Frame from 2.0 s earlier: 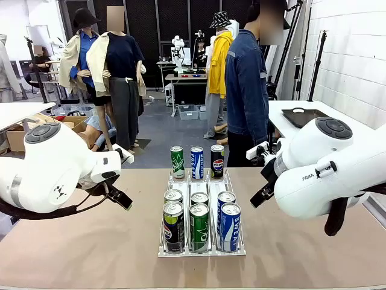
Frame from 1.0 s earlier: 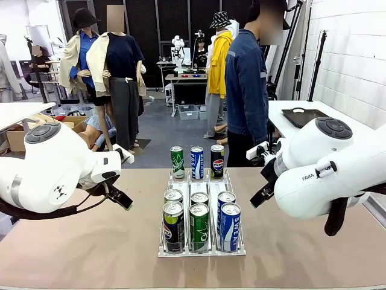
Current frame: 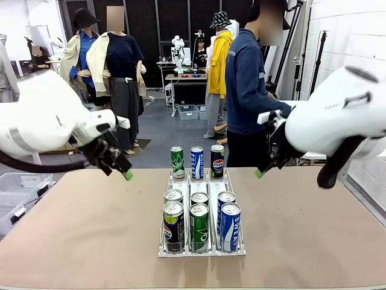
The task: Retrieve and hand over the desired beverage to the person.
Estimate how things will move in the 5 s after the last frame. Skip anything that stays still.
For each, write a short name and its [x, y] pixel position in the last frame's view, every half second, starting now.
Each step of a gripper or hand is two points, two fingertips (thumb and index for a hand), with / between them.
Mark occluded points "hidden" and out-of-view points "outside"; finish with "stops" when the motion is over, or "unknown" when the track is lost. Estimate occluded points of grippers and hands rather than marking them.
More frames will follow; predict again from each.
black rectangular tray: hidden hidden [300, 105] [268, 107] [229, 111] [201, 119] [197, 125] [196, 129] [195, 132] [196, 133] [197, 137]
hand on the left: outside outside [296, 100]/[298, 112] [254, 99]/[253, 114] [201, 97]/[196, 115] [173, 105]/[161, 120] [167, 112]/[156, 126] [166, 117]/[155, 131] [166, 119]/[154, 134] [166, 121]/[155, 134] [165, 123]/[152, 137]
hand on the right: outside outside [300, 85]/[303, 94] [279, 89]/[285, 100] [252, 94]/[264, 106] [235, 100]/[242, 118] [229, 106]/[239, 122] [228, 111]/[238, 126] [227, 114]/[237, 129] [230, 119]/[237, 131] [233, 128]/[238, 136]
robot's left gripper: [130, 181]/[111, 176] [107, 149]/[91, 152] [62, 119]/[57, 133] [42, 120]/[41, 137] [41, 121]/[41, 137] [32, 127]/[33, 144] stops
robot's right gripper: [277, 168]/[257, 176] [296, 149]/[279, 149] [326, 132]/[319, 126] [364, 135]/[368, 126] [368, 142]/[376, 132] stops

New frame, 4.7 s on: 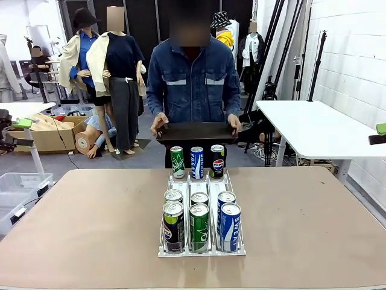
black rectangular tray: [197, 134] [198, 139] [198, 140] [199, 141] [194, 146] stops
black Pepsi can: [217, 162] [217, 162] [217, 162] [217, 162] [217, 162] [218, 159] [219, 143] [220, 117] [221, 111] stops
hand on the left: [167, 121]/[156, 135] [164, 124]/[150, 138] [173, 126]/[157, 140] [166, 138]/[159, 150] [159, 147]/[154, 150] stops
hand on the right: [232, 123]/[238, 132] [233, 131]/[238, 139] [233, 134]/[238, 141] [234, 135]/[239, 142] [214, 143]/[236, 153] [211, 152]/[229, 158] [210, 141]/[227, 144] [211, 116]/[228, 118] [212, 110]/[229, 111] stops

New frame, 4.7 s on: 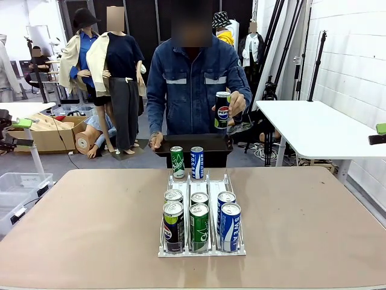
black Pepsi can: [222, 110] [222, 113] [221, 143] [218, 157] [217, 162] stops
hand on the right: [213, 109]/[230, 109] [213, 112]/[230, 112] [213, 141]/[229, 146] [210, 154]/[226, 157] [218, 152]/[236, 161] [226, 143]/[237, 151] [224, 139]/[229, 143] [222, 139]/[227, 143] [224, 139]/[229, 143] [229, 140]/[234, 143] [232, 140]/[236, 144]
robot's left gripper: [31, 127]/[33, 144] [31, 127]/[33, 144] [31, 127]/[33, 144] [38, 128]/[40, 145] [63, 137]/[60, 154] [90, 141]/[81, 158] [117, 158]/[101, 171] [140, 178]/[119, 184] [158, 192]/[134, 193] [174, 190]/[149, 190] [174, 188]/[150, 189]

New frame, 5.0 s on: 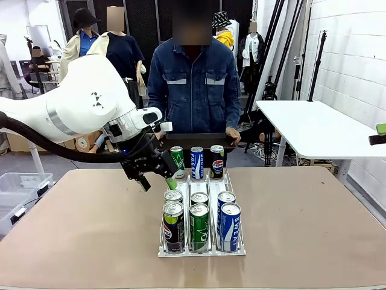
robot's left gripper: [174, 188]/[150, 189] [174, 188]/[149, 189] [174, 189]/[149, 190] [178, 191]/[153, 192] [186, 202]/[158, 200] [189, 210]/[159, 206] [189, 208]/[159, 204] [188, 208]/[159, 204] [187, 211]/[159, 206] [188, 214]/[159, 209] [188, 216]/[159, 211]

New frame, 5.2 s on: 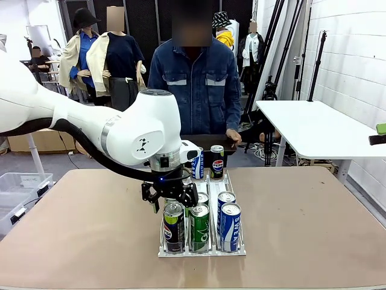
black Pepsi can: [174, 227] [173, 227] [173, 227] [173, 227] [173, 224] [175, 207] [176, 183] [171, 171] [146, 168] [111, 168] [81, 168]
black Pepsi can: [174, 213] [174, 213] [174, 213] [174, 213] [174, 213] hidden [173, 227] stops
robot's left gripper: [188, 216]/[159, 212] [186, 217]/[163, 213] [185, 218]/[165, 215] [184, 218]/[165, 215] [185, 216]/[165, 212] [187, 196]/[167, 193] [189, 172]/[168, 169] [186, 159]/[165, 156] [164, 151]/[144, 147] [122, 149]/[103, 146] [87, 155]/[70, 154]

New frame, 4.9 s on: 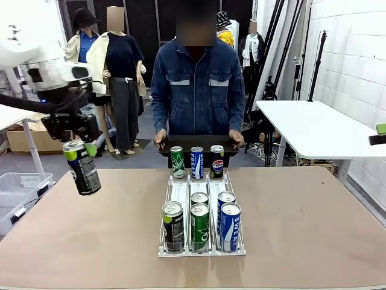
black rectangular tray: [199, 146] [199, 146] [200, 146] [200, 146] [200, 136] [198, 133] [195, 147] [197, 163] [198, 165] stops
black Pepsi can: [82, 167] [78, 168] [75, 169] [75, 169] [75, 169] [75, 169] [75, 169] [80, 167] [99, 161] [118, 154] [138, 147]
hand on the left: [159, 143]/[159, 148] [159, 143]/[159, 148] [160, 143]/[160, 148] [160, 142]/[161, 148] [160, 130]/[158, 137] [152, 129]/[148, 136] [141, 143]/[135, 149] [136, 159]/[130, 164] [135, 161]/[129, 166] stops
hand on the right: [236, 141]/[239, 146] [237, 142]/[240, 147] [238, 142]/[241, 147] [239, 142]/[242, 147] [239, 130]/[243, 137] [243, 126]/[247, 136] [249, 138]/[255, 147] [256, 154]/[263, 163] [259, 156]/[265, 165] stops
robot's left gripper: [92, 155]/[75, 153] [84, 157]/[67, 156] [83, 157]/[66, 155] [83, 157]/[66, 155] [83, 157]/[66, 155] [83, 157]/[66, 155] [83, 157]/[66, 155] [86, 156]/[69, 155] [110, 148]/[93, 146] [128, 140]/[111, 138] [151, 135]/[135, 133]

